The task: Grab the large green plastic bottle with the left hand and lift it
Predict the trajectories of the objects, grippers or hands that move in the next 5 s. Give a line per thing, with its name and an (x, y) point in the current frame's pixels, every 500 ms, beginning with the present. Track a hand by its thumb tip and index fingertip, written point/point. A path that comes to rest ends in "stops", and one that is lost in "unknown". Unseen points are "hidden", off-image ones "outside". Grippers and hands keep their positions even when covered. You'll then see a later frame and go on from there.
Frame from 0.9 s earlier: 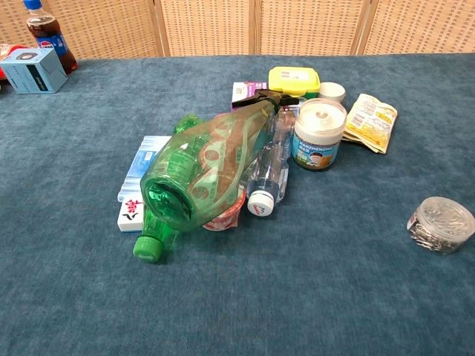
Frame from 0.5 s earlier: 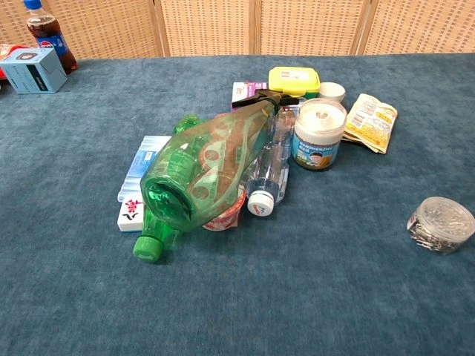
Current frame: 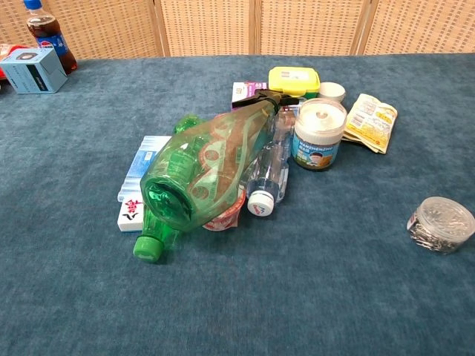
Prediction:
large green plastic spray bottle: (209, 163) (209, 163) (209, 163) (209, 163) (214, 164) (234, 168) (258, 170) (304, 161) (327, 150) (310, 122) hidden
five-fingered robot hand: outside (23, 133)/(88, 48) (82, 134)/(143, 55) (166, 134)/(221, 60) (195, 140)/(250, 75) (212, 148)/(275, 86) (236, 151)/(297, 93) (248, 147)/(284, 103) (244, 122)/(254, 100) (225, 81)/(231, 59) outside

